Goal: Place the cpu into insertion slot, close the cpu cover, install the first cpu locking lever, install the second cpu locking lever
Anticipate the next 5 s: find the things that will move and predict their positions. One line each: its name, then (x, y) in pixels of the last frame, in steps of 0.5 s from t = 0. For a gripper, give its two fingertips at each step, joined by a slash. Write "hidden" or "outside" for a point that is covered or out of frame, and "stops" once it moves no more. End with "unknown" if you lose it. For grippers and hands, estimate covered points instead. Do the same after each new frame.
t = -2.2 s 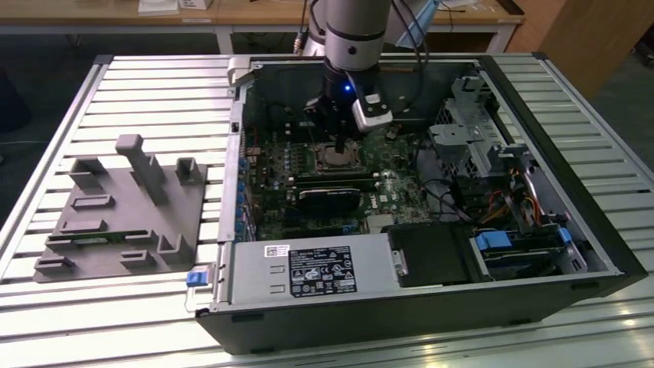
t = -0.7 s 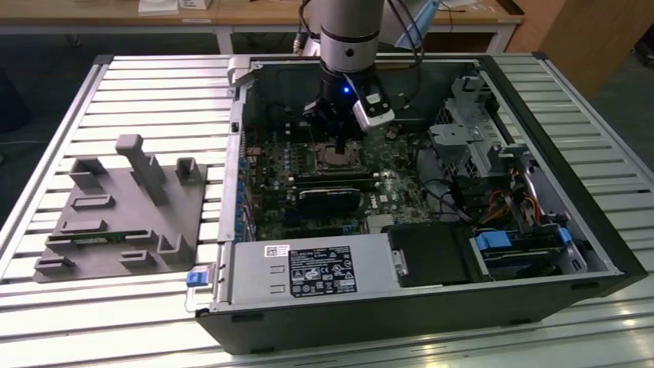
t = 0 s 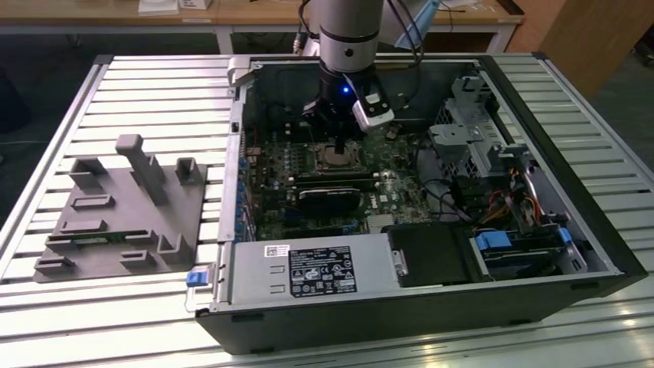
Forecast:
gripper: (340, 156)/(340, 156) (340, 156)/(340, 156) (338, 156)/(338, 156) (334, 157)/(334, 157) (329, 157)/(329, 157) (328, 157)/(328, 157) (329, 154)/(328, 154) (329, 151)/(329, 151) stops

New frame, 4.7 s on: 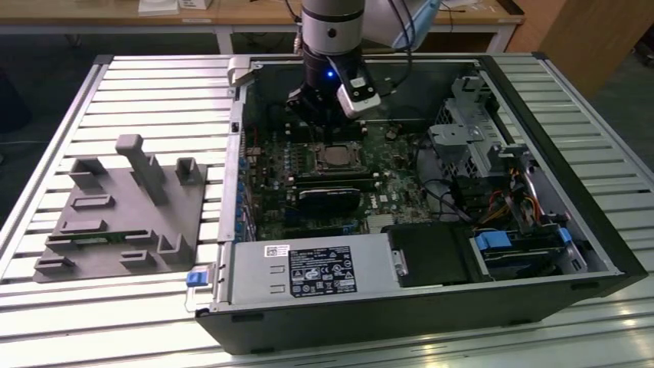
gripper: (329, 148)/(329, 148) (325, 148)/(324, 148) (319, 149)/(319, 149) (315, 149)/(314, 149) (310, 148)/(310, 148) (308, 144)/(307, 144) (304, 139)/(304, 139) (302, 133)/(302, 133) (301, 129)/(301, 129) stops

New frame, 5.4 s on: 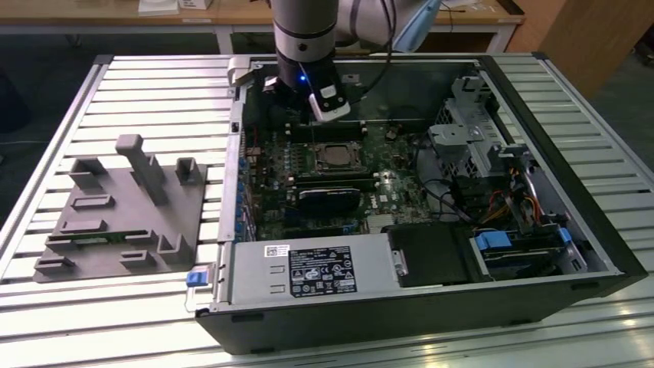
metal cpu locking lever: (311, 133) (320, 133) (327, 133) (331, 134) stops
gripper: (307, 127)/(306, 127) (314, 126)/(314, 126) (322, 126)/(322, 126) (330, 126)/(330, 126) (337, 126)/(337, 126) (340, 127)/(340, 127) (341, 130)/(341, 130) (343, 132)/(343, 132) stops

